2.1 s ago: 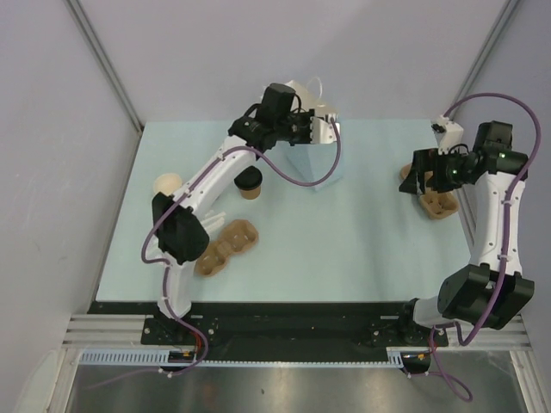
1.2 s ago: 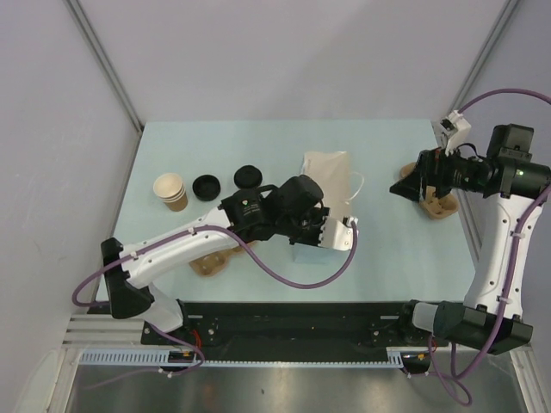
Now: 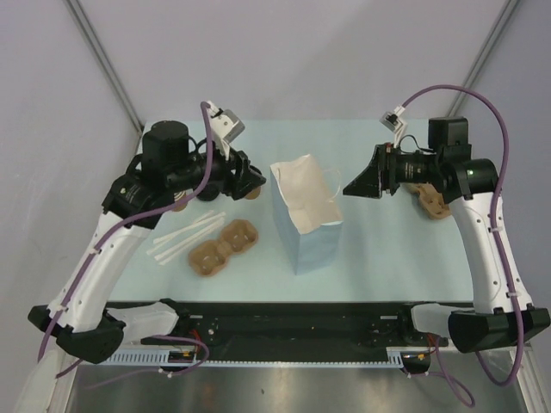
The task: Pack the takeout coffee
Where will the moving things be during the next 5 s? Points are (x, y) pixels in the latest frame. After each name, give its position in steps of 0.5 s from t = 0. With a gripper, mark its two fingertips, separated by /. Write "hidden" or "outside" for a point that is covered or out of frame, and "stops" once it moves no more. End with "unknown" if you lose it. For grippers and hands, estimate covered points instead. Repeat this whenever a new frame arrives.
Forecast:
robot's left gripper: (252, 163)/(267, 179) (280, 173)/(289, 182) (285, 182)/(290, 188) (280, 181)/(290, 190) (289, 182)/(293, 185) (281, 183)/(281, 183) (271, 190)/(271, 190) (271, 200)/(271, 200) (273, 211)/(273, 211) (280, 218)/(280, 218) (283, 220)/(283, 220)
robot's right gripper: (344, 190)/(351, 186) (334, 185)/(336, 184) (336, 186)/(336, 186) (341, 182)/(349, 181) (332, 181)/(336, 183) (344, 185)/(344, 185) (360, 200)/(360, 200) (366, 205)/(366, 205) (361, 218)/(361, 218) (352, 222)/(352, 222) (349, 223)/(349, 223)

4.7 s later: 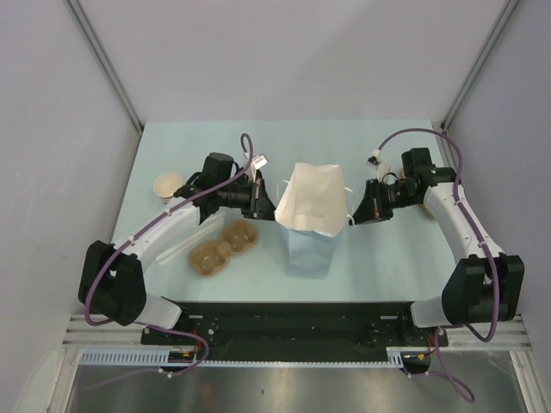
robot's left gripper: (283, 219)/(283, 219) (284, 221)/(284, 221) (283, 221)/(284, 221) (278, 204)/(285, 206) (270, 191)/(283, 198) (222, 152)/(236, 166) (224, 193)/(224, 222) (244, 215)/(236, 231) (251, 211)/(244, 224) (250, 221)/(245, 229) (246, 225)/(245, 227)
robot's right gripper: (350, 222)/(350, 222) (347, 222)/(347, 222) (347, 220)/(347, 220) (354, 208)/(360, 208) (355, 194)/(370, 193) (368, 179)/(385, 177) (367, 178)/(383, 178) (365, 181)/(380, 183) (364, 182)/(379, 185) (367, 179)/(384, 179) (378, 161)/(398, 153)

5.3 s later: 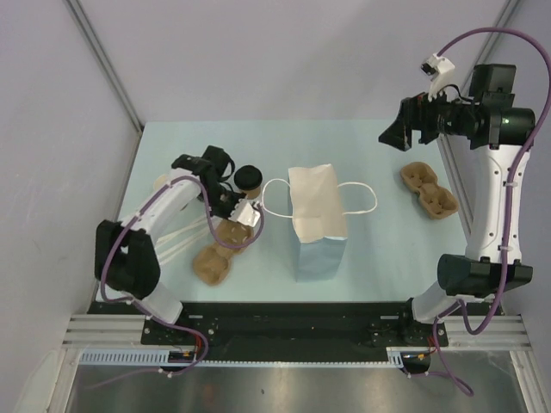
light blue paper bag: (319, 224) (319, 224) (319, 224) (317, 221) (307, 217) stops
brown pulp cup carrier: (223, 250) (209, 234) (212, 206) (208, 171) (209, 153) (241, 173) (279, 186) (295, 201) (302, 217) (305, 223) (306, 227)
robot's left gripper: (239, 218)/(238, 220) (206, 200)/(206, 201) (186, 179)/(187, 180) (169, 149)/(170, 149) (160, 131)/(161, 132) (196, 134)/(197, 135) (250, 149)/(250, 151) (279, 171)/(279, 173) (294, 181)/(294, 183) (298, 187)/(298, 188) (300, 195)/(300, 196)
robot's right gripper: (379, 138)/(402, 125) (325, 155)/(340, 127) (315, 180)/(321, 152) (317, 171)/(317, 171) (317, 167)/(317, 167) (320, 174)/(320, 174) stops

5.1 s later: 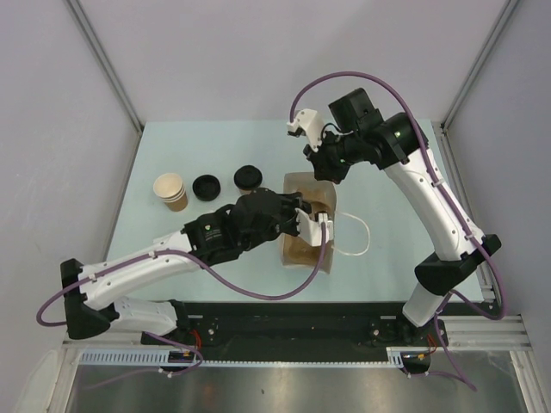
light blue paper bag: (308, 220) (310, 221) (311, 226) (302, 222) (299, 221) (297, 220) (296, 218) (295, 218) (294, 218) (294, 217) (297, 215)
brown pulp cup carrier: (307, 227) (309, 230) (312, 217) (306, 219) (300, 223) (297, 229) (297, 231) (297, 231) (297, 231) (298, 231) (300, 226)
robot's left gripper: (302, 196)/(302, 197) (307, 201)/(307, 201) (307, 189)/(307, 190) (302, 195)/(302, 196) (297, 201)/(297, 202) (294, 204)/(294, 205) (295, 205)/(295, 206) (295, 204)/(295, 205) (296, 207)/(296, 207) (298, 189)/(300, 207) (297, 176)/(301, 197)

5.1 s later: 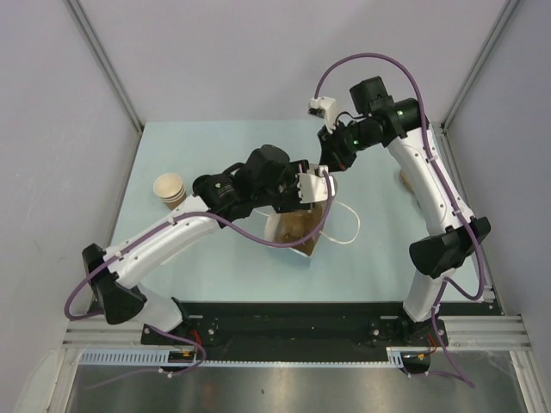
light blue paper bag: (298, 214) (302, 218) (301, 221) (310, 229) (320, 236) (322, 239) (321, 241) (319, 244) (322, 243) (324, 240) (318, 238)
brown pulp cup carrier: (300, 225) (304, 223) (301, 227) (308, 236) (316, 245) (318, 249) (319, 251) (319, 255) (321, 254) (322, 252) (318, 250)
robot's left gripper: (297, 176)/(301, 197) (294, 149)/(307, 184) (244, 133)/(267, 163) (218, 154)/(243, 179) (202, 161)/(227, 178) (207, 161)/(233, 170) (229, 157)/(253, 167) (234, 159)/(256, 171) (236, 169)/(257, 180) stops
robot's right gripper: (319, 171)/(319, 171) (322, 171)/(325, 168) (317, 176)/(317, 176) (316, 201)/(316, 201) (327, 197)/(327, 197) (332, 191)/(332, 191) (333, 193)/(333, 193) (334, 196)/(334, 196) (333, 193)/(333, 193) (333, 189)/(333, 189) (332, 189)/(332, 189)

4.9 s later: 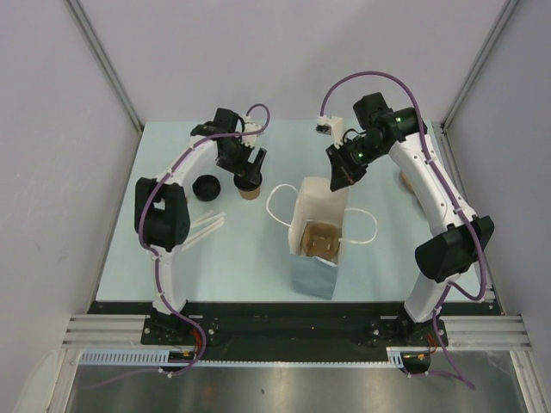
light blue paper bag: (318, 238) (321, 237) (321, 232) (316, 224) (314, 222) (312, 220) (303, 220) (296, 219) (293, 219) stops
brown pulp cup carrier: (318, 250) (319, 249) (320, 244) (316, 236) (312, 233) (310, 233) (302, 232) (296, 231) (293, 231) (293, 231) hidden
coffee cup with black lid: (249, 182) (247, 182) (248, 156) (263, 117) (313, 166) (316, 192) (306, 202) hidden hidden hidden hidden
robot's left gripper: (237, 173)/(258, 182) (238, 174)/(256, 182) (238, 152)/(256, 161) (246, 103)/(262, 120) (306, 148)/(309, 180) (315, 178)/(316, 206) (310, 192)/(311, 218) (303, 192)/(303, 217) (301, 195)/(301, 221) (300, 198)/(300, 223) (291, 194)/(292, 219)
robot's right gripper: (332, 189)/(332, 189) (331, 189)/(331, 189) (333, 184)/(333, 184) (335, 177)/(335, 177) (333, 174)/(333, 174) (330, 174)/(330, 174) (329, 174)/(329, 174) (331, 184)/(339, 182) (323, 154)/(334, 144) (314, 162)/(314, 162) (328, 171)/(328, 171)

